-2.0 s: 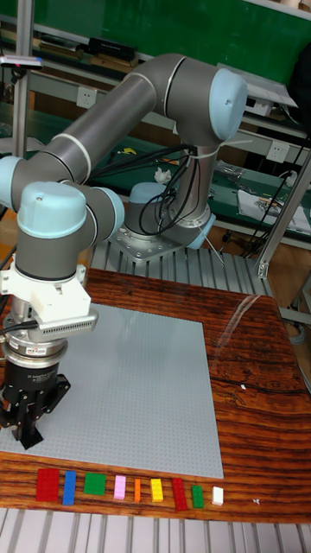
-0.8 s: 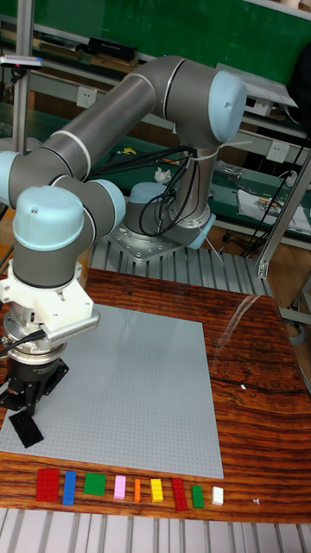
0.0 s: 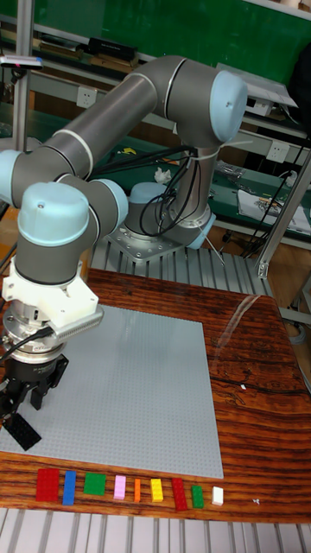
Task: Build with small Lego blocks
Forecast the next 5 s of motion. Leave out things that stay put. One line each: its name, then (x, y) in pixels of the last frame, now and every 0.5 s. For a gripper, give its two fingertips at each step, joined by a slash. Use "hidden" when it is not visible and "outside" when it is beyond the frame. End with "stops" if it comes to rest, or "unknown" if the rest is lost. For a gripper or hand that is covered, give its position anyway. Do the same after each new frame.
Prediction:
black two-finger gripper: (9, 425)/(37, 408) (7, 428)/(35, 413) (8, 437)/(33, 420) (10, 442)/(34, 425) (11, 445)/(34, 428) (11, 447)/(34, 430) (11, 444)/(34, 427) (11, 442)/(34, 425) (12, 441)/(34, 425) (13, 442)/(34, 427) (12, 442)/(33, 429)

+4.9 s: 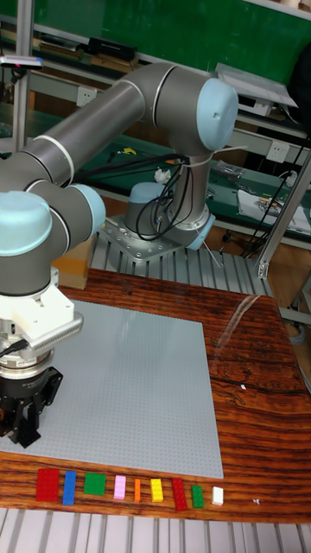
black Lego plate: (22, 429) (16, 432) (13, 433) (16, 431) (22, 430) (31, 430) (40, 431) (40, 428) (39, 426) (38, 422) (38, 419)
black two-finger gripper: (14, 442)/(34, 428) (5, 441)/(28, 433) (1, 440)/(25, 436) (4, 438)/(28, 438) (9, 437)/(34, 440) (19, 436)/(43, 440) (28, 436)/(52, 440) (27, 434)/(51, 438) (27, 431)/(50, 435) (26, 428)/(50, 431) (25, 425)/(49, 428)

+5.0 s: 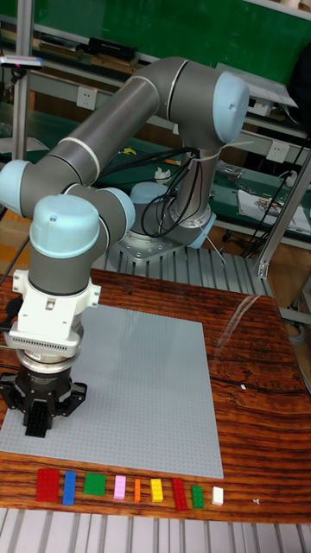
black two-finger gripper: (25, 425)/(49, 428) (24, 425)/(48, 427) (24, 424)/(47, 426) (23, 423)/(46, 425) (23, 424)/(46, 426) (23, 425)/(45, 427) (23, 424)/(41, 425) (22, 419)/(32, 420) (21, 415)/(25, 416) stops

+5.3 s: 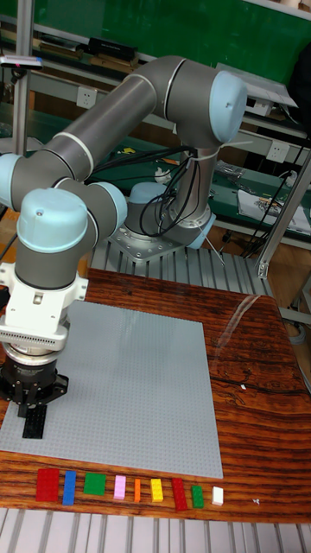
black two-finger gripper: (20, 416)/(24, 416) (20, 415)/(24, 415) (21, 414)/(25, 414) (25, 416)/(29, 417) (31, 419)/(35, 420) (35, 422)/(39, 423) (46, 431)/(50, 432) (56, 440)/(60, 441) (53, 440)/(57, 441) (50, 439)/(54, 440) (47, 438)/(51, 438)

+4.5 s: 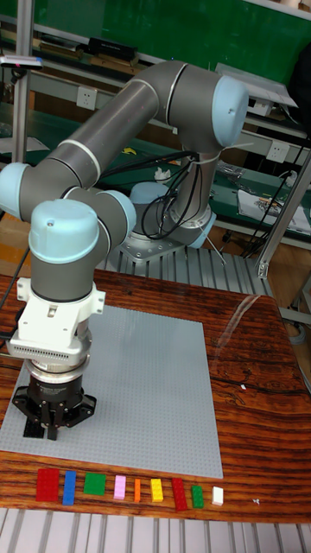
black two-finger gripper: (50, 439)/(54, 440) (47, 438)/(51, 438) (45, 437)/(48, 437) (42, 435)/(46, 436) (38, 432)/(42, 432) (30, 427)/(34, 428) (19, 424)/(22, 425) (14, 427)/(18, 428) (13, 429)/(17, 429) stops

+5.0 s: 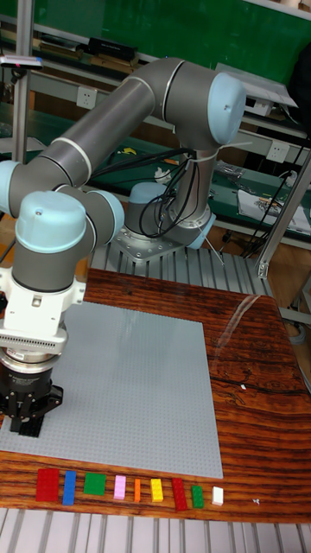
black two-finger gripper: (13, 431)/(17, 431) (12, 430)/(17, 430) (12, 429)/(17, 430) (17, 425)/(22, 426) (25, 421)/(29, 422) (31, 419)/(35, 419) (32, 420)/(36, 421) (33, 422)/(37, 422) (35, 425)/(39, 425) stops

